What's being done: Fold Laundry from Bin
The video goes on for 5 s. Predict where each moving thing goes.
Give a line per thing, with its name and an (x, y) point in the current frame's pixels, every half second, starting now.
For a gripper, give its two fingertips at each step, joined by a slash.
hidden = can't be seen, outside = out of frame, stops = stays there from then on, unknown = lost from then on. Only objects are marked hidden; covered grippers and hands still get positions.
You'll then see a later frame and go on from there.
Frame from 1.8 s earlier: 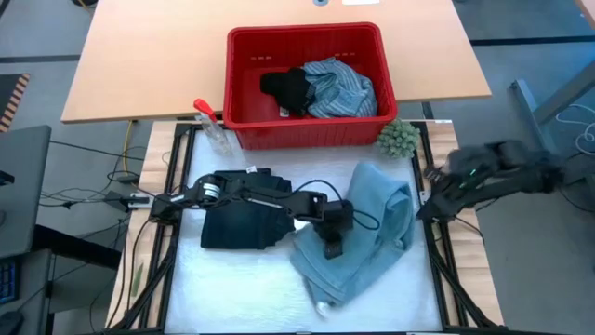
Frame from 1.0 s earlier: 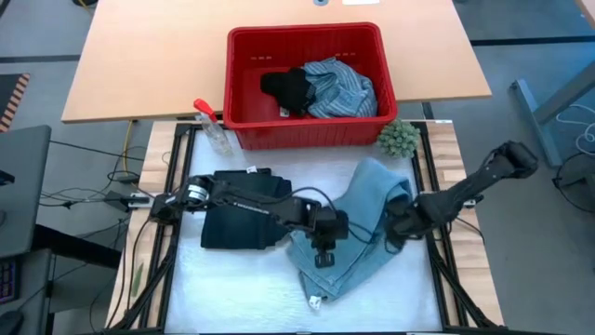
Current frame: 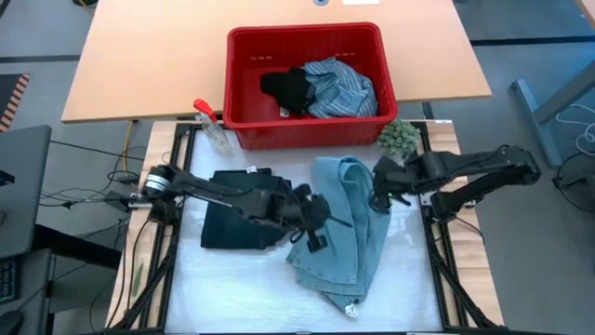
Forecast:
light blue jeans: (341, 229) (341, 229) (336, 220) (336, 213) (336, 213) (337, 217) (339, 221) (341, 224) (342, 227) (346, 233) (355, 246)
robot's left gripper: (328, 218)/(328, 218) (325, 196)/(325, 196) (346, 197)/(346, 197) (344, 184)/(344, 184) (331, 178)/(331, 178) (338, 168)/(338, 168) (337, 167)/(337, 167) (331, 172)/(331, 172) (336, 181)/(336, 181) (324, 196)/(324, 196) (327, 197)/(327, 197)
robot's right gripper: (382, 183)/(382, 183) (391, 229)/(391, 229) (373, 198)/(373, 198) (373, 172)/(373, 171) (346, 203)/(346, 203) (357, 226)/(357, 226) (322, 239)/(322, 239) (324, 276)/(324, 276) (349, 248)/(349, 248) (363, 283)/(363, 283) (373, 256)/(374, 255)

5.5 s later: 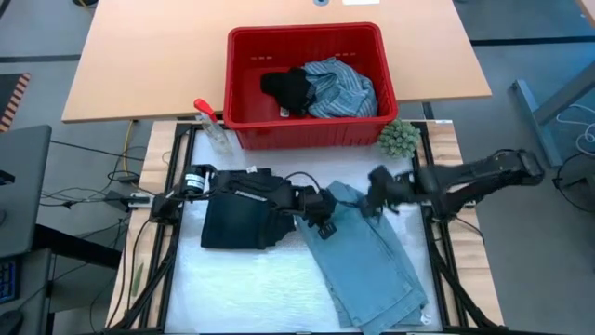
light blue jeans: (363, 260) (361, 259) (359, 259) (359, 253) (361, 245) (363, 243) (364, 242) (364, 243) (366, 244) (364, 237) (362, 228)
robot's left gripper: (324, 218)/(324, 218) (323, 202)/(323, 203) (282, 173)/(286, 177) (265, 188)/(267, 190) (277, 196)/(279, 198) (310, 196)/(314, 200) (325, 167)/(330, 180) (326, 177)/(328, 188) (332, 187)/(333, 189) (345, 172)/(345, 174) (346, 171)/(346, 172)
robot's right gripper: (366, 196)/(366, 196) (336, 179)/(338, 178) (324, 184)/(333, 181) (326, 183)/(327, 183) (342, 166)/(343, 166) (351, 166)/(351, 167) (357, 164)/(360, 163) (363, 191)/(365, 188) (372, 245)/(372, 240) (356, 235)/(356, 235) (353, 229)/(353, 229)

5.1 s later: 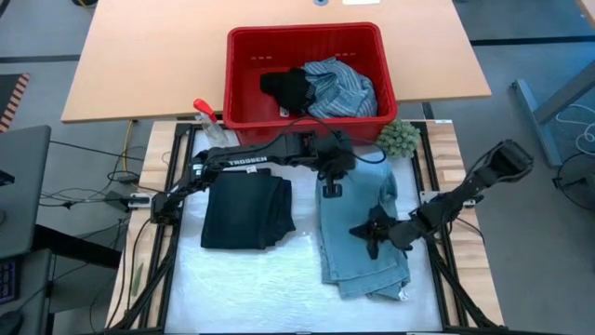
light blue jeans: (362, 226) (361, 223) (363, 232) (366, 239) (363, 242) stops
robot's left gripper: (346, 171)/(346, 172) (348, 181)/(348, 182) (350, 204)/(350, 205) (352, 226)/(352, 227) (347, 247)/(347, 248) (349, 252)/(347, 262) (338, 237)/(335, 254) (311, 268)/(313, 280) (315, 261)/(319, 273) (325, 262)/(330, 272) (328, 262)/(330, 267)
robot's right gripper: (349, 232)/(349, 232) (351, 214)/(351, 213) (378, 253)/(378, 253) (391, 191)/(391, 191) (357, 234)/(357, 233) (370, 256)/(371, 256) (378, 261)/(378, 261) (386, 271)/(387, 269) (393, 278)/(401, 270) (386, 277)/(393, 269) (383, 279)/(388, 272)

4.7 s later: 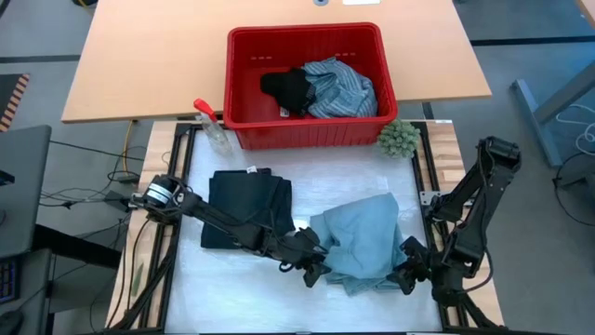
robot's left gripper: (326, 260)/(331, 270) (328, 263)/(329, 265) (328, 266)/(330, 272) (331, 272)/(332, 274) (332, 276)/(332, 276) (329, 281)/(330, 284) (333, 262)/(333, 269) (329, 229)/(325, 242) (330, 224)/(324, 234) (335, 222)/(330, 232) (327, 216)/(327, 216)
robot's right gripper: (386, 278)/(393, 270) (380, 277)/(384, 271) (379, 270)/(379, 269) (380, 268)/(380, 268) (393, 266)/(393, 266) (402, 271)/(402, 269) (398, 253)/(398, 250) (361, 274)/(361, 273) (354, 282)/(354, 282) (361, 287)/(361, 286) (380, 284)/(380, 284)

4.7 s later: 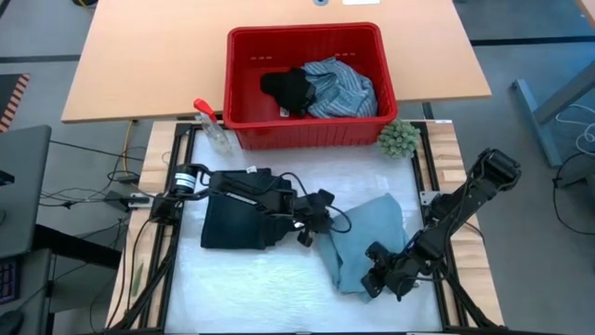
light blue jeans: (368, 248) (363, 240) (358, 233) (353, 228) (355, 231) (360, 234) (360, 234) (360, 235) (358, 241) (338, 238) (294, 210)
robot's left gripper: (332, 222)/(331, 225) (324, 212)/(324, 212) (315, 210)/(314, 212) (307, 209)/(305, 218) (333, 214)/(333, 223) (325, 220)/(326, 228) (327, 215)/(329, 224) (316, 221)/(318, 230) (283, 218)/(286, 228) (263, 213)/(267, 220) (257, 206)/(258, 211)
robot's right gripper: (364, 285)/(364, 284) (386, 284)/(386, 284) (351, 247)/(351, 247) (335, 261)/(335, 261) (344, 275)/(344, 275) (369, 252)/(370, 250) (383, 218)/(390, 212) (378, 221)/(390, 208) (378, 232)/(385, 225) (362, 228)/(363, 227) (346, 206)/(346, 205)

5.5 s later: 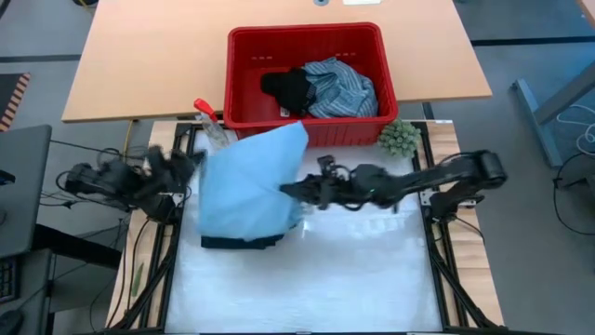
light blue jeans: (249, 183) (240, 179) (235, 200) (236, 202) (246, 209) stops
robot's left gripper: (208, 152)/(208, 158) (193, 142)/(196, 146) (200, 149)/(203, 153) (230, 175)/(234, 180) (249, 195)/(254, 201) (254, 185)/(258, 192) (247, 223)/(248, 228) (247, 233)/(247, 235) (238, 183)/(238, 183) (236, 176)/(236, 176) (239, 153)/(239, 153)
robot's right gripper: (281, 187)/(281, 186) (264, 177)/(263, 177) (256, 200)/(255, 202) (248, 203)/(247, 208) (281, 202)/(290, 200) (270, 192)/(275, 186) (258, 192)/(258, 192) (261, 174)/(261, 174) (248, 222)/(248, 221) (256, 231)/(256, 231) (285, 137)/(286, 137)

